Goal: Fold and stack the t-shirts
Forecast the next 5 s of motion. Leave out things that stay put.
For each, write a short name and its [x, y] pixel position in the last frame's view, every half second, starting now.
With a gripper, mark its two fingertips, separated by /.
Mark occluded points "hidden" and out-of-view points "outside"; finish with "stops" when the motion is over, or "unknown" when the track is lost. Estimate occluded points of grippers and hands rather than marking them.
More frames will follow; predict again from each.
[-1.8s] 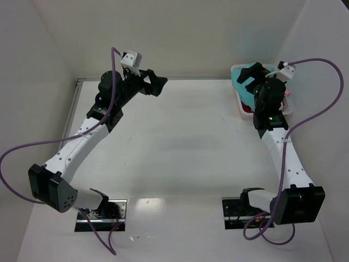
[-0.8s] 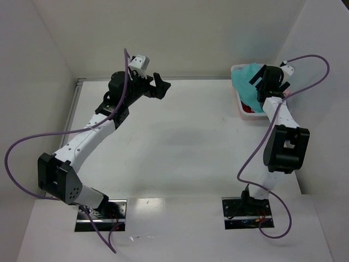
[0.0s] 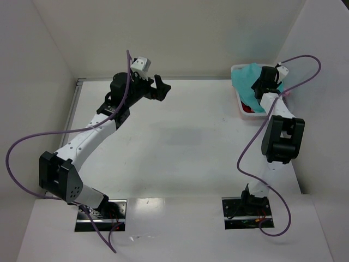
teal t-shirt: [256, 87] [256, 87] [258, 82] [251, 77] [225, 80] [207, 85] [210, 83] [201, 83] [192, 85] [204, 94] [222, 101]
robot's left gripper: [155, 81]/[171, 86] [155, 82]/[170, 87] [156, 82]/[171, 88] [159, 84]/[174, 90] [161, 89]/[173, 99] [179, 92]/[188, 106] [191, 98]/[204, 108] [193, 97]/[193, 97] [158, 75]/[158, 75] [148, 82]/[149, 82] [142, 82]/[150, 84]
robot's right gripper: [258, 87]/[265, 92] [258, 91]/[259, 92] [263, 78]/[263, 78] [261, 52]/[261, 52] [231, 35]/[231, 35] [218, 38]/[218, 38] [212, 43]/[212, 43] [217, 43]/[217, 43] [228, 55]/[229, 55] [235, 57]/[235, 57] [233, 61]/[233, 61]

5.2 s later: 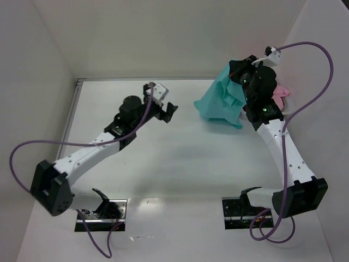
teal t-shirt: [225, 98] [226, 94] [231, 92] [236, 83] [236, 83] [239, 83] [241, 84] [241, 85] [237, 86] [226, 83] [211, 79]
robot's left gripper: [164, 95]/[178, 106] [183, 115]/[194, 127] [200, 115]/[210, 128] [201, 120]/[211, 132] [209, 118]/[217, 127] [212, 122]/[215, 124] [210, 119]/[219, 127] [217, 125]/[217, 125] [205, 127]/[215, 135] [202, 126]/[212, 133] [191, 126]/[202, 130]
robot's right gripper: [232, 61]/[232, 61] [242, 55]/[242, 55] [246, 48]/[246, 48] [250, 37]/[250, 37] [250, 36]/[250, 36] [252, 35]/[252, 35] [256, 35]/[256, 35] [256, 35]/[256, 35] [254, 34]/[254, 34] [236, 33]/[236, 33] [220, 35]/[220, 35]

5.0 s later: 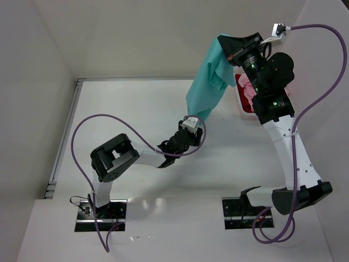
teal t-shirt: [211, 79] [213, 79] [218, 84] [220, 80] [220, 80] [221, 80] [221, 81] [218, 82] [204, 89] [177, 95] [175, 110]
robot's left gripper: [192, 127]/[202, 132] [188, 125]/[197, 127] [195, 129]/[195, 129] [196, 125]/[202, 130] [200, 123]/[207, 126] [201, 124]/[210, 129] [206, 124]/[206, 124] [198, 125]/[198, 125] [166, 107]/[166, 107] [136, 104]/[136, 104] [135, 104]/[135, 104]
robot's right gripper: [220, 36]/[220, 36] [225, 31]/[225, 31] [230, 31]/[230, 31] [229, 30]/[229, 30] [227, 31]/[227, 31] [225, 32]/[225, 32] [228, 31]/[228, 31] [235, 28]/[235, 28] [230, 28]/[230, 28] [214, 49]/[214, 49] [214, 78]/[214, 78]

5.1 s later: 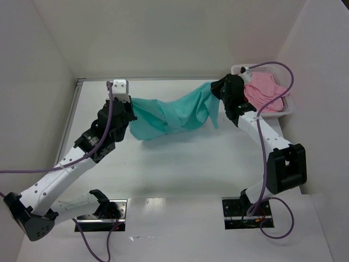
teal t-shirt: [174, 113] [161, 128] [150, 122] [146, 117] [146, 117] [146, 117] [146, 117] [146, 117] [146, 117] [146, 117] [149, 111]
robot's left gripper: [130, 101]/[130, 101] [134, 99]/[134, 99] [121, 86]/[121, 86] [118, 78]/[118, 78] [122, 78]/[122, 78] [122, 77]/[122, 77] [120, 77]/[120, 77] [117, 77]/[117, 77] [118, 78]/[118, 78] [117, 77]/[117, 77] [113, 77]/[113, 77]
robot's right gripper: [212, 83]/[213, 84] [201, 90]/[214, 99] [172, 115]/[187, 115] [160, 133]/[176, 128] [149, 148]/[164, 139] [142, 141]/[157, 132] [142, 144]/[150, 139] [146, 138]/[148, 136] [140, 140]/[148, 134] [141, 134]/[141, 134] [152, 106]/[152, 106]

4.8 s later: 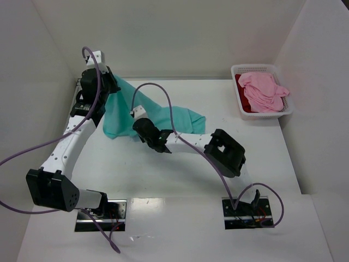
teal t-shirt: [146, 115] [154, 105] [154, 113] [154, 117] [153, 118] [153, 118] [153, 118] [153, 118] [158, 108] [153, 93] [159, 83]
robot's left gripper: [116, 77]/[116, 77] [111, 78]/[111, 78] [110, 81]/[110, 81] [114, 90]/[114, 90] [114, 92]/[114, 92] [115, 92]/[115, 92] [115, 91]/[115, 91] [114, 91]/[114, 91] [109, 90]/[109, 90] [97, 68]/[97, 68] [86, 51]/[86, 51]
robot's right gripper: [144, 130]/[144, 130] [176, 73]/[176, 73] [183, 94]/[183, 94] [173, 115]/[176, 115] [168, 119]/[184, 116] [169, 124]/[181, 121] [168, 127]/[178, 125] [174, 124]/[174, 124] [189, 71]/[189, 71] [206, 55]/[206, 55] [241, 30]/[241, 30]

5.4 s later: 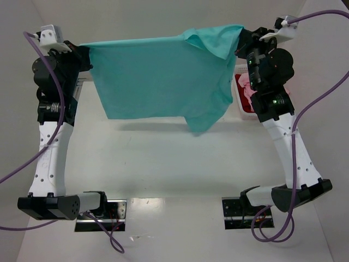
teal t-shirt: [165, 76] [166, 79] [170, 81] [177, 86] [179, 93] [178, 95] [177, 92] [174, 89] [174, 83] [176, 77] [177, 75]
robot's left gripper: [87, 45]/[87, 45] [94, 52]/[94, 52] [97, 53]/[97, 53] [105, 67]/[105, 67] [114, 90]/[114, 90] [112, 85]/[112, 85] [106, 84]/[106, 84] [94, 72]/[94, 72] [88, 56]/[88, 56] [81, 39]/[81, 39] [71, 41]/[71, 41]
robot's right gripper: [243, 29]/[243, 29] [240, 38]/[240, 38] [244, 35]/[244, 35] [246, 35]/[246, 35] [236, 47]/[236, 47] [234, 50]/[234, 50] [239, 45]/[239, 45] [237, 44]/[237, 44] [242, 33]/[242, 33] [246, 32]/[246, 32] [259, 34]/[259, 34]

